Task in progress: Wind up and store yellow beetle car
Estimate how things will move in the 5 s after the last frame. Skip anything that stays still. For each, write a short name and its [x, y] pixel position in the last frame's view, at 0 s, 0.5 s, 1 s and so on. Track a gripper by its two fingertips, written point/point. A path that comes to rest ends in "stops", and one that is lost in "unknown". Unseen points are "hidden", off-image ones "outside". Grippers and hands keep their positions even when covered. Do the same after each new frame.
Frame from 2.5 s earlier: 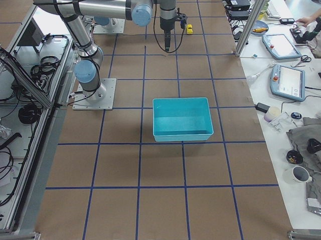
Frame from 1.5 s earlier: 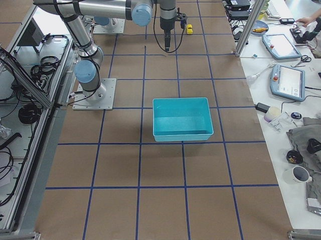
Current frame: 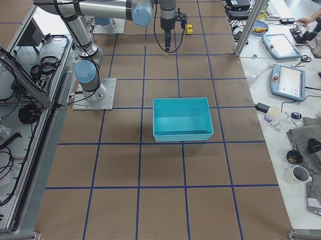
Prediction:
robot's left gripper: outside outside outside outside/[174, 1] [190, 5]/[183, 9] [196, 14]/[186, 15] [196, 23]/[186, 23] [195, 27]/[185, 26] [195, 29]/[186, 28] [193, 29]/[189, 29] [193, 29]/[189, 29]

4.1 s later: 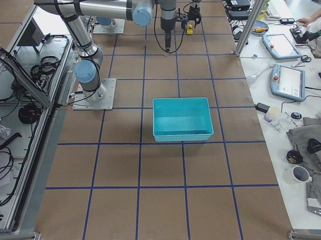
yellow beetle toy car: [190, 29] [190, 29] [191, 29] [191, 29] [190, 27] [190, 24] [190, 22] [190, 22] [190, 23] [190, 24] [190, 30]
robot's left gripper: [195, 29]/[187, 28] [193, 29]/[189, 29] [193, 29]/[189, 29] [193, 29]/[189, 28] [193, 27]/[189, 26] [193, 24]/[189, 24] [193, 23]/[189, 22] [193, 22]/[189, 22] [194, 22]/[189, 22] [194, 22]/[188, 22] [196, 21]/[187, 20]

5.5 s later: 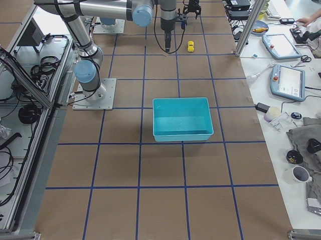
yellow beetle toy car: [191, 47] [191, 68] [191, 87] [191, 89] [191, 91] [191, 91] [191, 91] [191, 91] [191, 90] [191, 89] [191, 85]
robot's left gripper: [196, 20]/[187, 20] [195, 17]/[185, 17] [188, 3]/[179, 5] outside outside outside outside outside stops
robot's right gripper: [168, 42]/[168, 52] [168, 42]/[167, 52] [168, 42]/[168, 52] [174, 46]/[178, 56] [180, 58]/[189, 65] [184, 72]/[196, 77] [187, 84]/[199, 88] [185, 88]/[197, 92] [187, 90]/[195, 93] [189, 86]/[196, 87] [190, 72]/[197, 74]

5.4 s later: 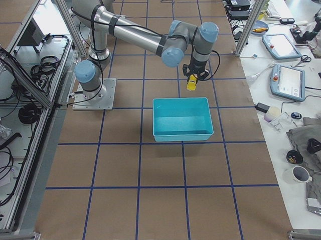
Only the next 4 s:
yellow beetle toy car: [192, 83] [188, 99] [185, 115] [183, 122] [182, 121] stops
robot's right gripper: [188, 82]/[196, 84] [182, 103]/[190, 105] [180, 118]/[187, 119] [180, 120]/[187, 121] [180, 118]/[189, 119] [178, 110]/[193, 113] [172, 89]/[184, 100] [177, 66]/[180, 77] [175, 45]/[175, 56]

